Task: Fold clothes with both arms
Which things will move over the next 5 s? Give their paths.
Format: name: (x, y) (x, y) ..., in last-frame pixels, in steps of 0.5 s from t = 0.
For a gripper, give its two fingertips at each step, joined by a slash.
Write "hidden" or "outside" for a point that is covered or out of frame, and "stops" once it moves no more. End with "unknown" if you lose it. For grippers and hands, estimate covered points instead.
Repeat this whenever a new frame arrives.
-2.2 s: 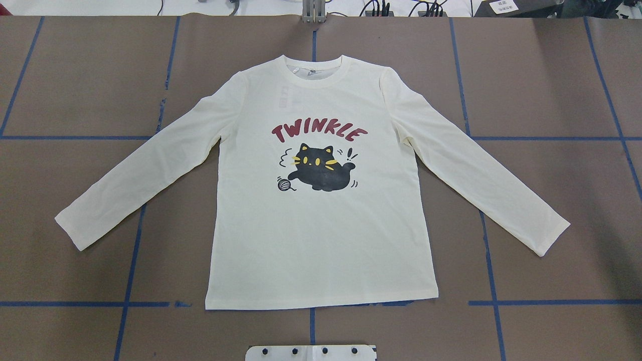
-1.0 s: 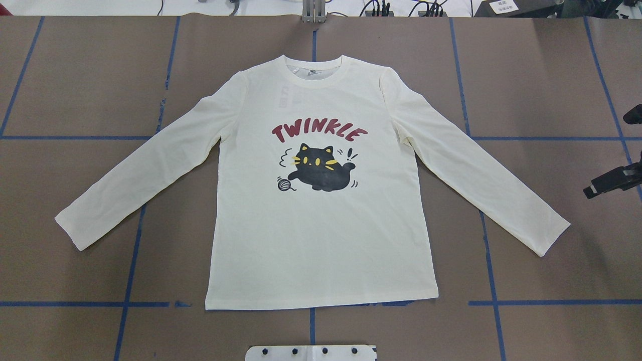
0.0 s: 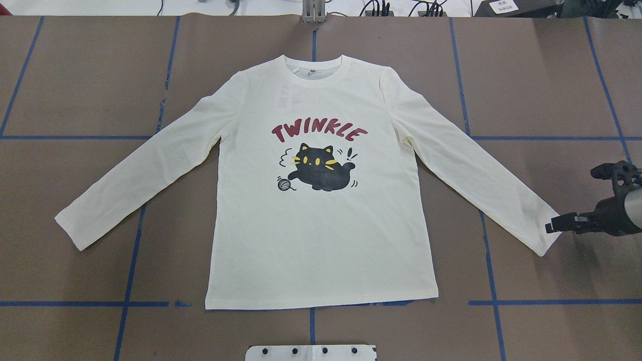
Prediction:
white long-sleeve cat shirt: (315, 183) (315, 183) (315, 183) (315, 183) (309, 183) (301, 183) (296, 185) stops
robot's left gripper: outside outside outside outside outside outside outside outside/(20, 140) (47, 169)/(80, 167) (49, 195)/(75, 191) (55, 208)/(79, 206)
robot's right gripper: (547, 229)/(575, 229) (552, 231)/(576, 232) (560, 228)/(569, 229) (562, 222)/(562, 222) (516, 192)/(516, 192) (395, 127)/(395, 127) (271, 106)/(271, 106) (206, 130)/(215, 134) (201, 119)/(236, 133) (303, 96)/(336, 116) (376, 102)/(408, 121)

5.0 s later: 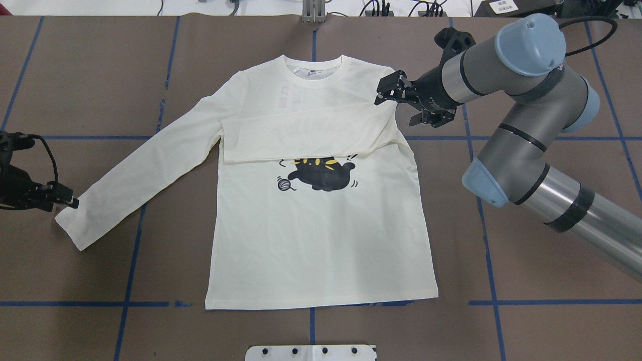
white long-sleeve cat shirt: (294, 186) (294, 186) (294, 186) (297, 185) (307, 185) (318, 187) stops
robot's left gripper: (55, 208)/(79, 206) (56, 216)/(76, 214) (63, 221)/(72, 220) (89, 215)/(90, 215) (212, 152)/(213, 152) (347, 96)/(347, 95) (392, 116)/(394, 115) (361, 138)/(381, 120) (288, 154)/(307, 138) (268, 162)/(287, 146) (268, 163)/(287, 146)
robot's right gripper: (376, 102)/(408, 121) (378, 107)/(409, 126) (378, 106)/(410, 125) (386, 107)/(417, 126) (435, 117)/(466, 134) (479, 125)/(511, 138) (489, 128)/(521, 141) (478, 135)/(509, 153) (399, 215)/(429, 234) (383, 257)/(412, 273) (408, 267)/(437, 284)

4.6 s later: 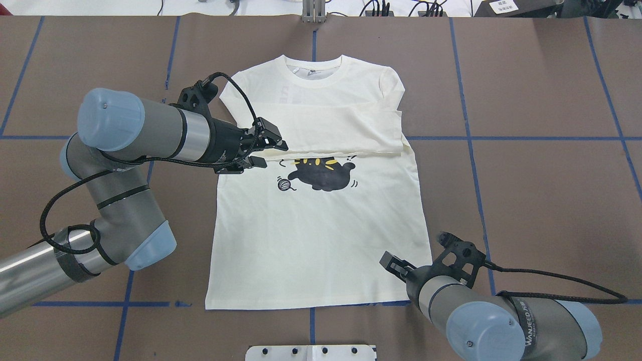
robot's left gripper: (268, 162)/(287, 146) (268, 163)/(287, 146) (267, 164)/(287, 148) (266, 166)/(286, 150) (267, 166)/(287, 149) (251, 195)/(273, 180) (207, 262)/(232, 248) (202, 296)/(227, 282) (200, 303)/(225, 290) (199, 306)/(223, 293) (201, 307)/(220, 296)
robot's right gripper: (388, 258)/(416, 275) (410, 268)/(438, 285) (416, 274)/(444, 291) (421, 280)/(436, 289) (423, 293)/(424, 294) stops

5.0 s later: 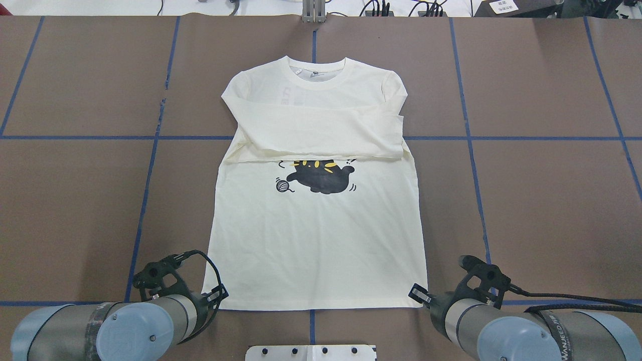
white long-sleeve cat shirt: (316, 189) (316, 191) (317, 193) (317, 207) (316, 182) (316, 159) (315, 150) (315, 144) stops
robot's left gripper: (201, 307)/(220, 296) (215, 303)/(216, 302) (219, 304)/(220, 303) (216, 324)/(217, 324) (233, 230)/(234, 230) (224, 145)/(225, 145) (212, 108)/(213, 108) (218, 104)/(219, 103) (216, 103)/(227, 99) (220, 93)/(236, 85) (206, 78)/(223, 68)
robot's right gripper: (423, 297)/(424, 297) (423, 296)/(424, 297) (424, 295)/(425, 295) (437, 299)/(438, 300) (410, 216)/(411, 216) (418, 125)/(419, 125) (416, 95)/(416, 95) (409, 95)/(410, 95) (398, 92)/(409, 96) (402, 94)/(434, 111) (408, 135)/(434, 159)

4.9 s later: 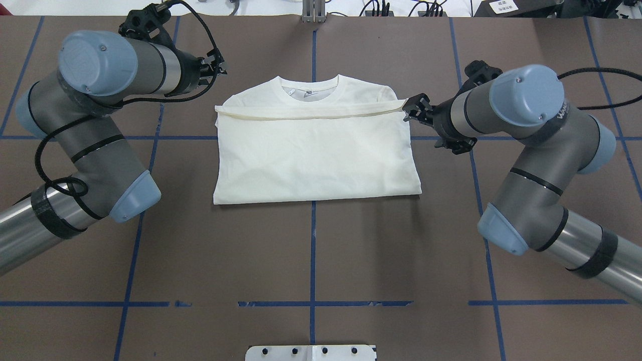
robot's left gripper: (208, 80)/(225, 71) (207, 77)/(223, 67) (208, 77)/(225, 67) (211, 75)/(228, 65) (213, 75)/(229, 64) (214, 76)/(230, 65) (215, 76)/(231, 65) (216, 77)/(232, 66) (217, 81)/(233, 70) (218, 85)/(234, 75) (218, 92)/(234, 81)
robot's right gripper: (407, 120)/(436, 144) (405, 160)/(429, 183) (403, 172)/(425, 192) (410, 186)/(412, 188) (410, 189)/(410, 189) (407, 183)/(422, 196) (401, 181)/(425, 204) (405, 185)/(421, 201) (406, 185)/(420, 199) (407, 186)/(415, 194) (413, 191)/(414, 191)

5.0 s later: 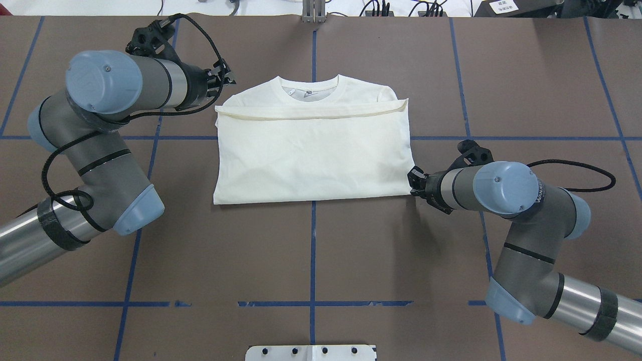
white long-sleeve cat shirt: (315, 144) (322, 152) (337, 178) (369, 241) (373, 254) (373, 256) (373, 256) (373, 256) (373, 255) (358, 244) (316, 203)
robot's left gripper: (218, 92)/(234, 81) (218, 92)/(233, 81) (220, 94)/(235, 83) (237, 114)/(253, 103) (230, 158)/(247, 144) (239, 225)/(259, 209) (262, 248)/(281, 234) (254, 249)/(272, 236) (263, 237)/(265, 235) (252, 207)/(252, 206) (243, 121)/(244, 121)
robot's right gripper: (413, 191)/(414, 191) (419, 194)/(419, 194) (425, 244)/(425, 244) outside outside (429, 237)/(462, 264) (436, 188)/(469, 211) (438, 185)/(470, 208) stops

